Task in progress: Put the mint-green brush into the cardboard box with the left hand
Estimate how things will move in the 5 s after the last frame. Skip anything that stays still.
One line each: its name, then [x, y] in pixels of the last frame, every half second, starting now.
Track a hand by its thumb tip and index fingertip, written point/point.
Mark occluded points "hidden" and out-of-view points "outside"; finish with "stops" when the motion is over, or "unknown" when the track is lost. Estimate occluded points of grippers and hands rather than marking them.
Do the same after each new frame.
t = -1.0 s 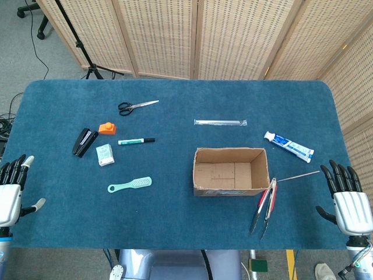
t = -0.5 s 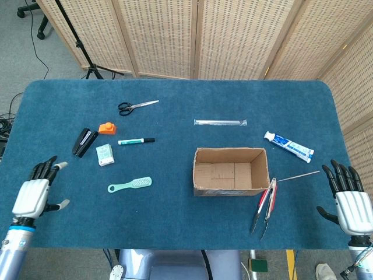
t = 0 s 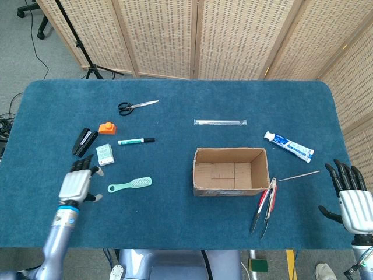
mint-green brush: [131, 184] [131, 184] [131, 184] [131, 184] [131, 185] [130, 186] [127, 182] [124, 175] [130, 162] [172, 160] [209, 162]
left robot hand: [101, 196]/[103, 174] [115, 194]/[115, 179] [119, 191]/[118, 180] [121, 191]/[121, 181] [122, 191]/[122, 183] [121, 191]/[122, 183] [117, 187]/[118, 180] [113, 181]/[113, 172] [117, 168]/[117, 157] [157, 161]/[161, 151] [195, 161]/[199, 152]

